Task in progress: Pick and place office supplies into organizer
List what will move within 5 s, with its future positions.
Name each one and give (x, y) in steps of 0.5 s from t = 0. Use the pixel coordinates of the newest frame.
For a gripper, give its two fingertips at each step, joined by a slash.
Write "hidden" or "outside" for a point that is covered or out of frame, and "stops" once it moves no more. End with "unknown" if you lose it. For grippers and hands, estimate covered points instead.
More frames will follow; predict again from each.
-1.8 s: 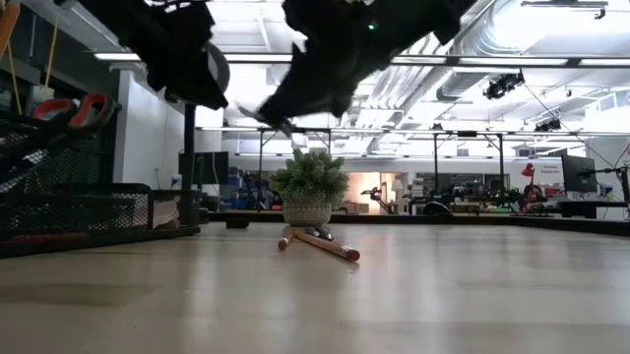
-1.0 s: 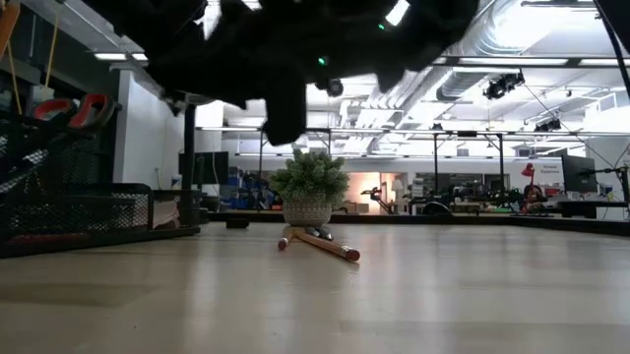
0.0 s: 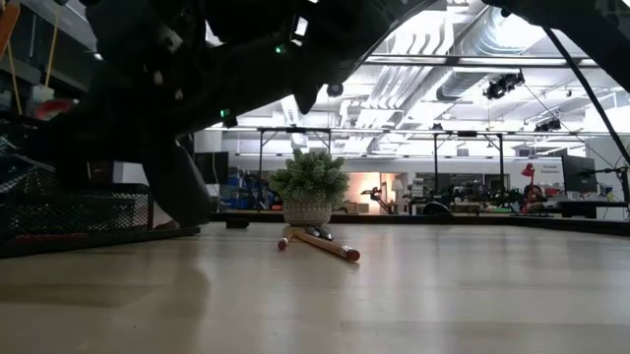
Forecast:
binder clip: (30, 162) (54, 175) (78, 189) (93, 197) stops
orange utility knife: (3, 39) (6, 51) (8, 64) (21, 88) (47, 130) stops
robot's right gripper: (30, 151)/(30, 151) (49, 177)/(46, 167) (69, 195)/(58, 168) (131, 130)/(121, 110) (263, 164)/(252, 154) (310, 187)/(306, 180) (336, 177)/(337, 171) (305, 165)/(309, 167) (296, 158)/(299, 161) (312, 176)/(323, 181) (298, 208)/(314, 208)

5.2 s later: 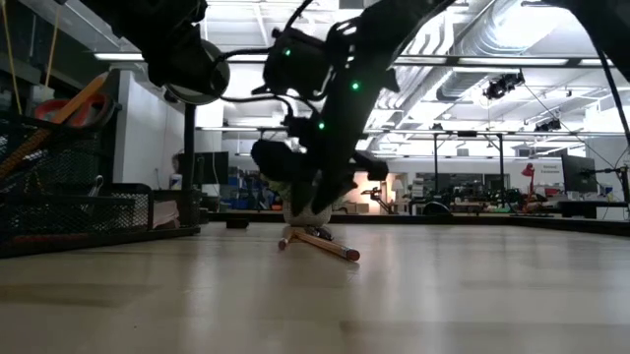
black pen: (312, 232) (312, 232) (334, 233) (323, 177) (329, 135) hidden hidden hidden hidden hidden hidden
black pen: (324, 233) (324, 233) (389, 233) stops
robot's left gripper: (220, 95)/(225, 88) (220, 95)/(225, 89) (220, 95)/(225, 89) (218, 97)/(222, 91) (214, 100)/(219, 95) (212, 103)/(217, 98) (213, 88)/(214, 78) (186, 8)/outside outside outside outside
robot's right gripper: (296, 217)/(313, 216) (301, 235)/(313, 234) (303, 234)/(305, 233) (299, 179)/(301, 178) (233, 66)/(235, 67) outside outside outside outside outside outside

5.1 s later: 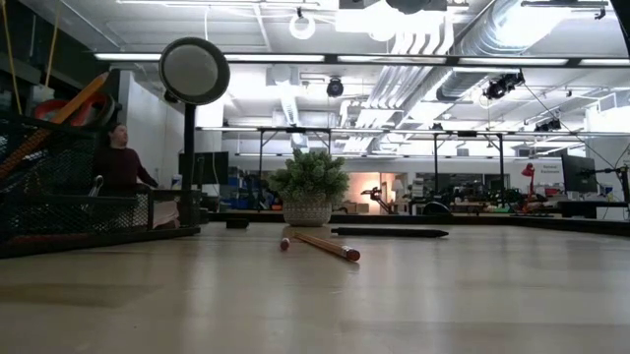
black pen: hidden hidden hidden hidden hidden hidden (196, 3) (154, 5) (98, 13) (34, 48) (17, 95)
robot's left gripper: outside outside outside outside outside outside outside outside outside outside (49, 45)/(48, 44)
robot's right gripper: outside outside outside outside outside outside outside (306, 114)/(312, 111) (320, 160)/(325, 159) (305, 152)/(311, 153) (298, 147)/(305, 148)

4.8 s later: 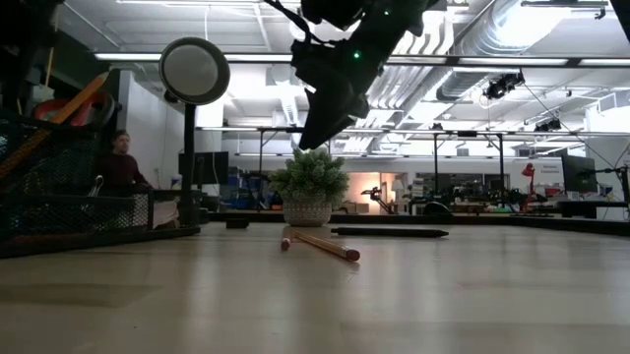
black pen: (12, 84) (26, 112) (30, 130) (28, 138) stops
robot's left gripper: (51, 31)/(51, 30) (49, 63)/(44, 58) (64, 61)/(49, 45) (85, 39)/(74, 25) (86, 39)/(75, 24) (90, 30)/(81, 15) (122, 48)/(122, 37) (136, 72)/(139, 66) stops
robot's right gripper: (302, 150)/(308, 150) (296, 146)/(302, 147) (294, 145)/(300, 146) (299, 147)/(304, 151) (372, 173)/(374, 171) (375, 174)/(376, 175) (362, 190)/(363, 191) (346, 215)/(347, 214) (351, 241)/(352, 240) (348, 239)/(348, 239) (325, 196)/(325, 196)

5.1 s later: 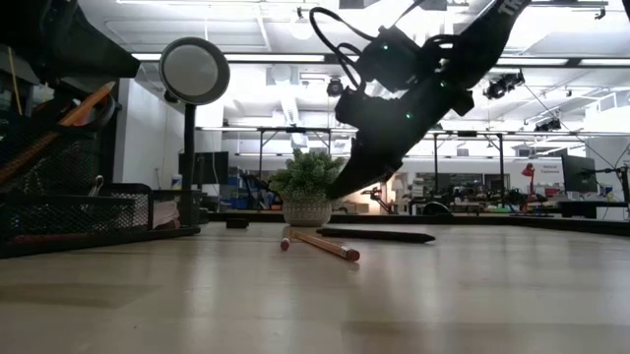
black pen: (375, 235) (375, 235) (375, 235) (375, 235) (372, 231) (370, 233) (368, 236) (367, 236) (364, 236) (361, 232) (346, 172)
robot's right gripper: (328, 199)/(328, 200) (332, 207)/(335, 208) (333, 225)/(340, 224) (329, 230)/(338, 231) (332, 241)/(334, 241) (322, 236)/(323, 236) (313, 188)/(313, 188) (316, 214)/(322, 216) (322, 245)/(329, 245) (327, 255)/(328, 255) (328, 237)/(329, 237)

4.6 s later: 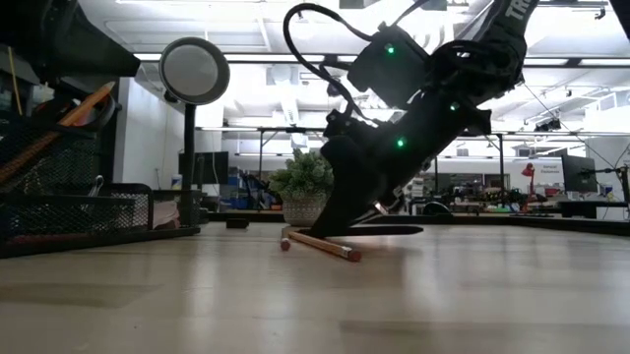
black pen: (360, 231) (342, 157) (324, 84) (313, 39) hidden hidden hidden hidden hidden hidden hidden
robot's left gripper: (136, 70)/(139, 64) (136, 70)/(139, 64) (136, 70)/(139, 63) (142, 46)/(146, 38) (148, 16)/(153, 8) outside outside outside outside outside outside
robot's right gripper: (326, 252)/(328, 252) (328, 230)/(329, 230) (295, 125)/(296, 127) outside outside outside outside outside outside outside outside

